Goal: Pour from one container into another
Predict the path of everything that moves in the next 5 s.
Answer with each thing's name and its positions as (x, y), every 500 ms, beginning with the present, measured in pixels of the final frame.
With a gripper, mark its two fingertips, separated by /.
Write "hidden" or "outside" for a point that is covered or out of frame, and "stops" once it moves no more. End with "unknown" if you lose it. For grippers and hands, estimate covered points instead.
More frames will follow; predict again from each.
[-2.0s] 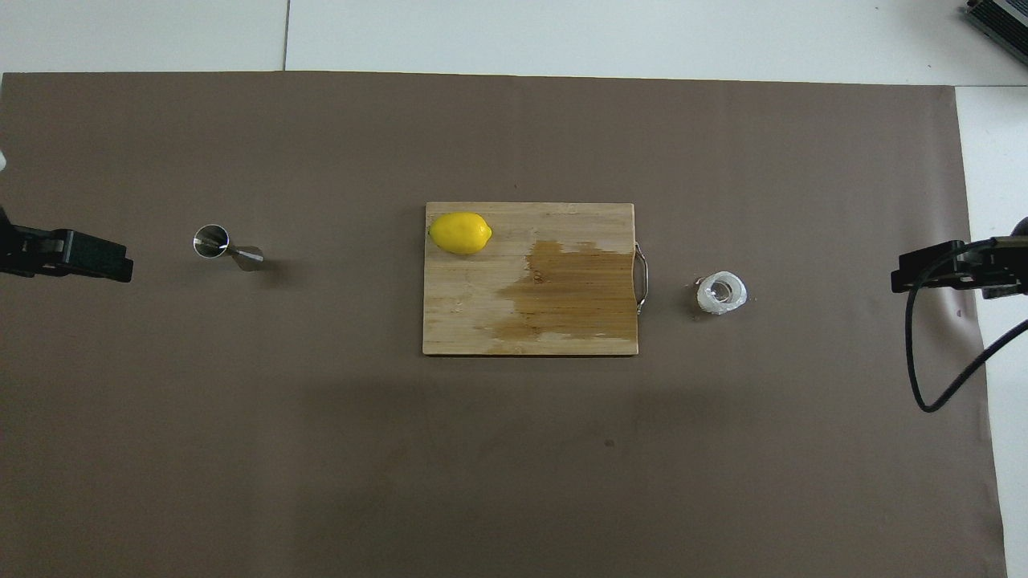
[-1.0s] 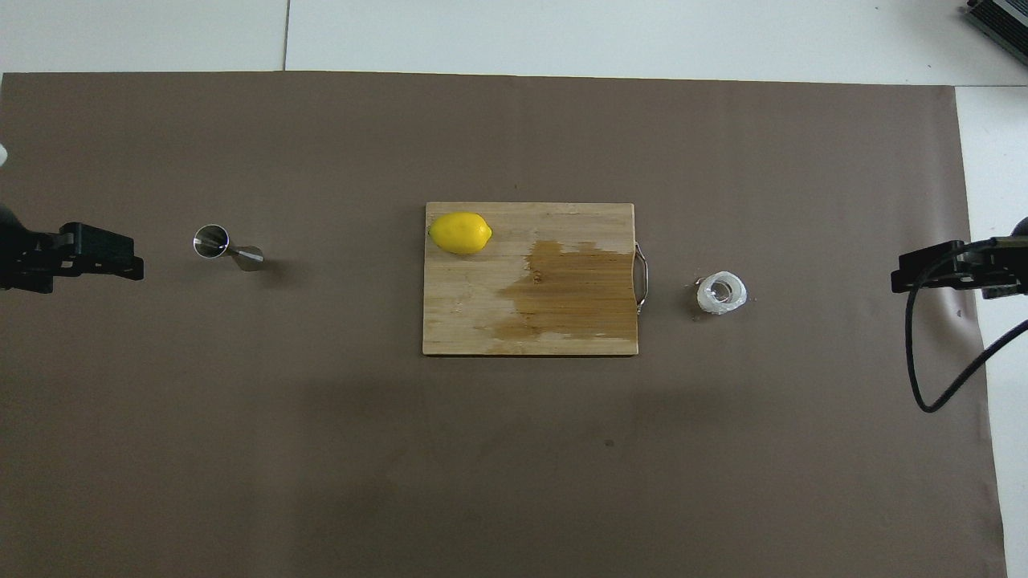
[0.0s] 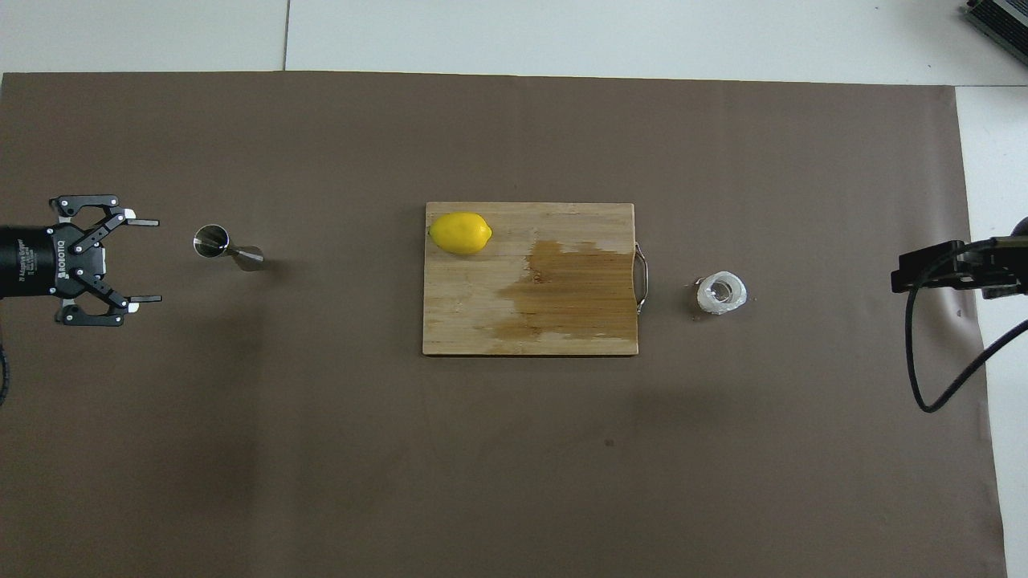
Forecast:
robot's left gripper: (155, 223)/(164, 291) (150, 233)/(183, 286) (175, 233)/(213, 275) (195, 229)/(233, 270) (198, 226)/(237, 267) (199, 227)/(236, 266) (204, 229)/(234, 259) (205, 230)/(232, 257) (203, 229)/(232, 258) (200, 226)/(230, 256) (212, 221)/(242, 251)

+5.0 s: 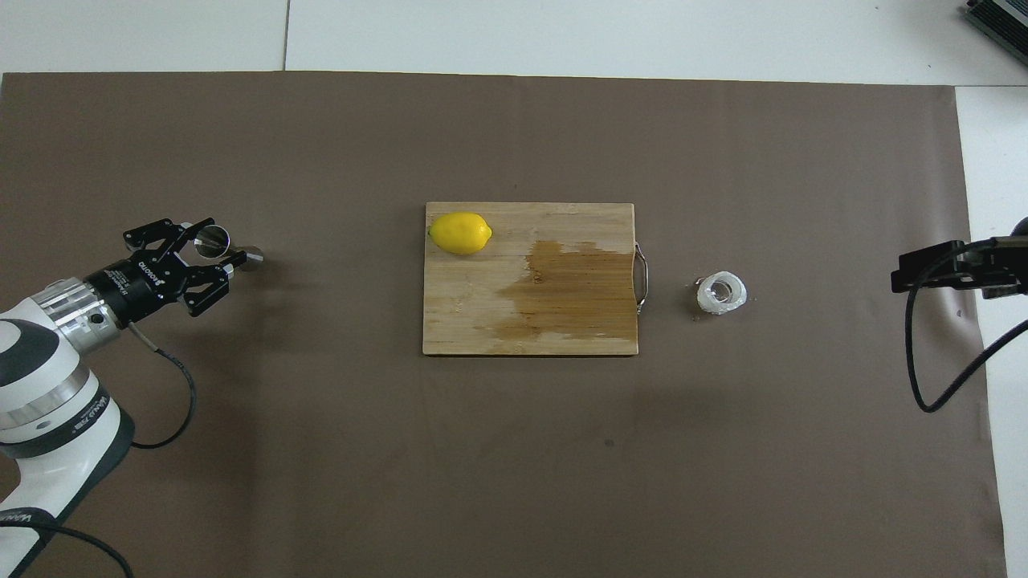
steel jigger: (228, 249) (228, 249) (228, 249) (252, 236) (289, 215) (404, 217) (481, 234) (558, 252) (573, 254) stops
robot's left gripper: (212, 221)/(242, 251) (206, 221)/(237, 251) (212, 224)/(235, 246) (208, 215)/(231, 237) (261, 185)/(285, 210) (397, 189)/(422, 216) (509, 218)/(536, 244) (565, 232)/(591, 257) stops

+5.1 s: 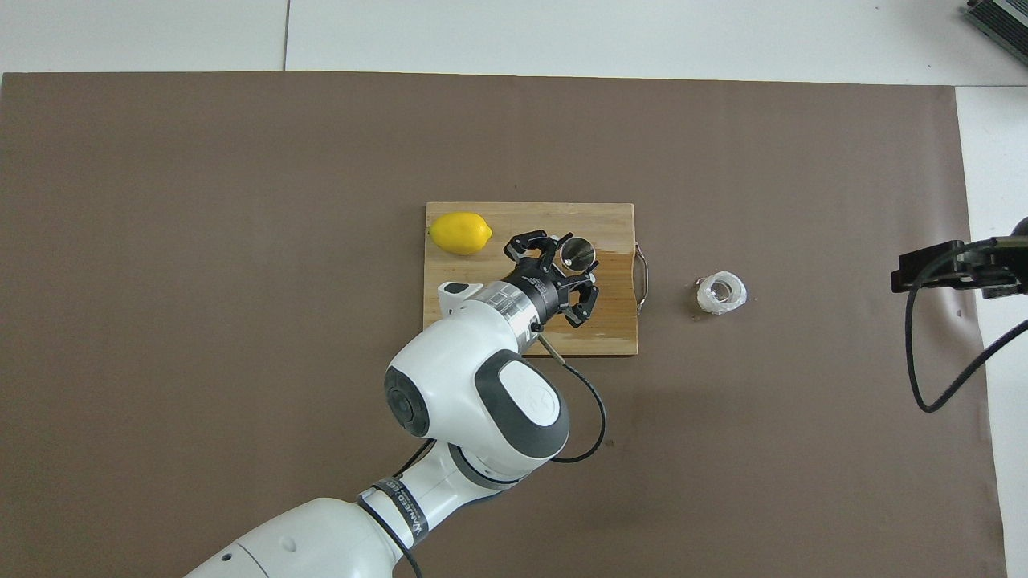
robot's left gripper: (571, 234)/(594, 258) (569, 234)/(592, 258) (556, 226)/(591, 262) (557, 207)/(603, 255) (543, 172)/(581, 230) (497, 137)/(523, 202) (423, 146)/(425, 215) (382, 166)/(360, 229) (336, 188)/(286, 229) (256, 203)/(191, 219) (197, 217)/(121, 226)
robot's right gripper: (985, 285)/(899, 280) (985, 285)/(899, 280) (985, 285)/(899, 280) (987, 286)/(900, 282) (981, 258)/(909, 296) (938, 245)/(907, 309) (822, 243)/(818, 301) (749, 252)/(748, 305) (716, 259)/(717, 311) (712, 264)/(714, 316) (707, 269)/(708, 310)

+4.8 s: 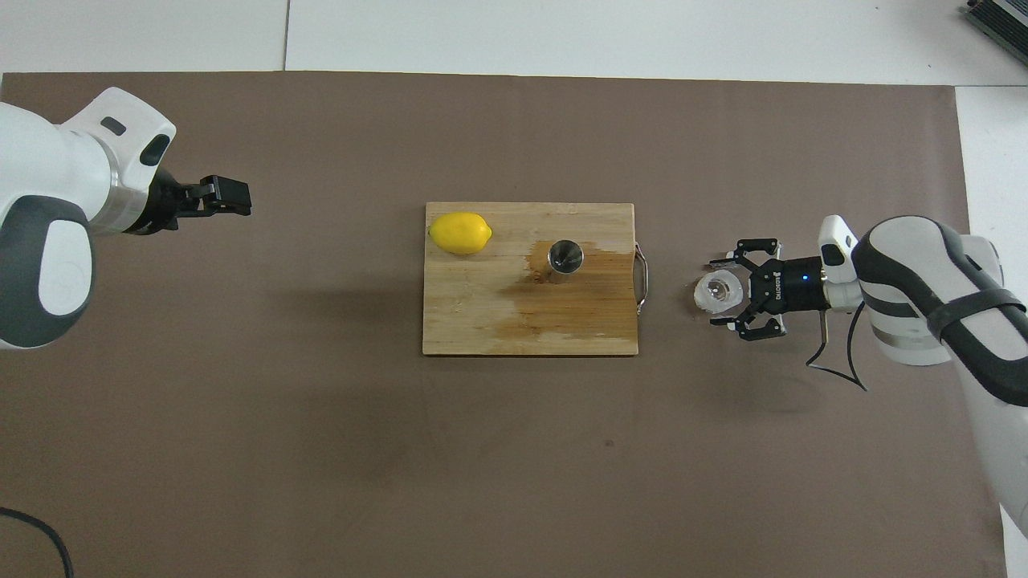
small clear glass: (718, 291) (718, 289) (704, 275) (675, 266) (637, 262) (598, 267) (604, 266) (601, 266) (591, 267) stops
robot's left gripper: (230, 210)/(159, 222) (154, 237)/(71, 244) (128, 251)/(39, 258) (126, 265)/(35, 270) (124, 274)/(33, 279) (125, 275)/(34, 280) (130, 263)/(39, 266) (135, 272)/(46, 275) (136, 272)/(48, 275) (143, 272)/(54, 274) (148, 272)/(59, 273)
robot's right gripper: (711, 264)/(712, 316) (702, 277)/(703, 306) (694, 264)/(694, 293) (666, 250)/(663, 281) (636, 254)/(629, 286) (609, 259)/(601, 291) (632, 254)/(622, 287) (623, 254)/(614, 287) (613, 255)/(604, 288) stops

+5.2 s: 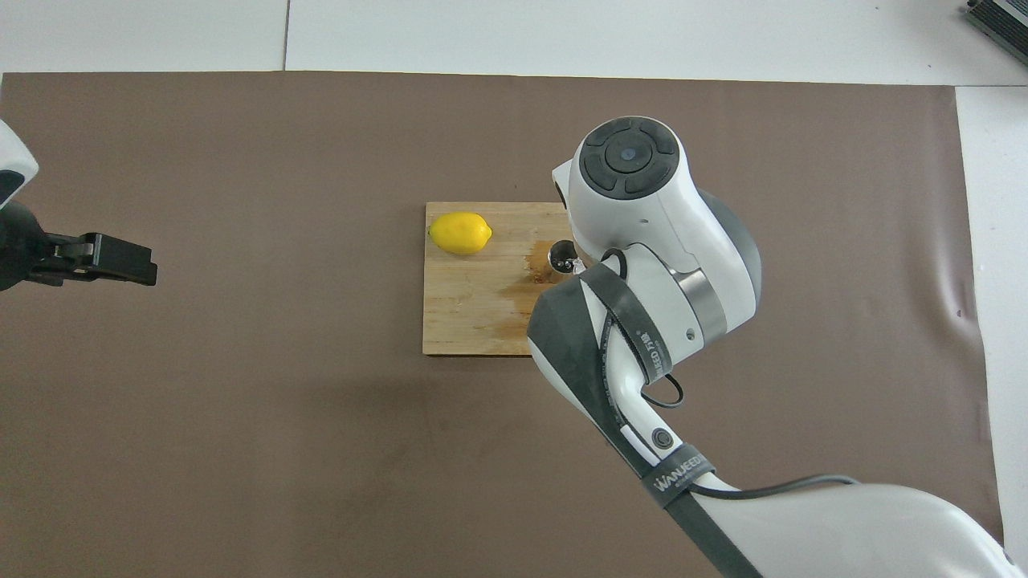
small clear glass: (589, 263) (591, 262) (590, 259) (582, 253) (601, 235) (647, 247) (704, 277) (715, 290) stops
robot's right gripper: (618, 260)/(607, 293) (620, 259)/(609, 291) (618, 256)/(606, 287) (601, 240)/(587, 271) (618, 226)/(609, 257) (675, 224)/(674, 256) (699, 258)/(703, 288) (701, 275)/(705, 309) (707, 259)/(712, 315) (750, 265)/(736, 320) (796, 286)/(752, 325)

